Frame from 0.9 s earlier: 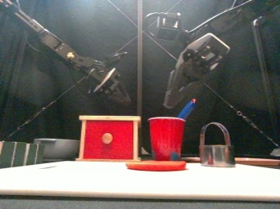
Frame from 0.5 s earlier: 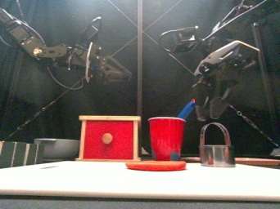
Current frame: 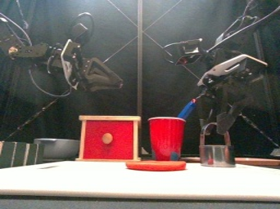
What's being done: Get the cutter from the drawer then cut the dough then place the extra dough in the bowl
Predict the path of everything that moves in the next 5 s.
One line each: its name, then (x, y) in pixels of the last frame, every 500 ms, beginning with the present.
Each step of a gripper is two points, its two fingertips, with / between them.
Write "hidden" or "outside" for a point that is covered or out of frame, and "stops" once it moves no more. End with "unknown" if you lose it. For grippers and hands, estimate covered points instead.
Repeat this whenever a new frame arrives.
round metal cutter with handle: (217, 149) (207, 137) (186, 125) (167, 128) (158, 138) (158, 142) stops
left gripper: (122, 83)/(120, 86) (122, 94)/(120, 97) (122, 99)/(120, 102) (121, 102)/(119, 106) (120, 107)/(118, 111) (124, 107)/(121, 112) (134, 103)/(130, 110) (145, 99)/(139, 107) (151, 101)/(143, 113) (157, 107)/(147, 117) (159, 115)/(150, 123)
right gripper: (221, 133)/(205, 134) (207, 121)/(199, 120) (185, 109)/(181, 108) (166, 110)/(162, 109) (156, 119)/(152, 118) (157, 120)/(153, 119) (164, 115)/(160, 112) (170, 109)/(168, 106) (171, 112)/(168, 109) (167, 119)/(164, 116) (163, 124)/(160, 121)

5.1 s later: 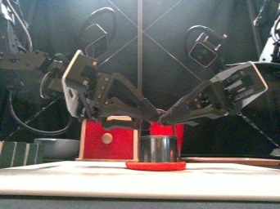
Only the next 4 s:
round metal cutter with handle: (158, 142) (159, 143) (160, 145) (161, 148) (159, 148) (155, 146) stops
flat red dough: (156, 165) (156, 166) (156, 166) (156, 167) (155, 167) (151, 166) stops
left gripper: (157, 117)/(148, 126) (154, 125)/(148, 130) (153, 134)/(150, 136) (154, 140)/(151, 141) (153, 140)/(150, 141) (149, 135)/(145, 138) (152, 126)/(146, 132) (145, 140)/(140, 144) (137, 154)/(133, 156)
right gripper: (163, 123)/(160, 121) (162, 129)/(159, 126) (162, 134)/(160, 131) (162, 142)/(159, 141) (161, 143)/(158, 141) (156, 140)/(154, 139) (151, 138)/(147, 135) (152, 134)/(148, 131) (152, 129)/(148, 127)

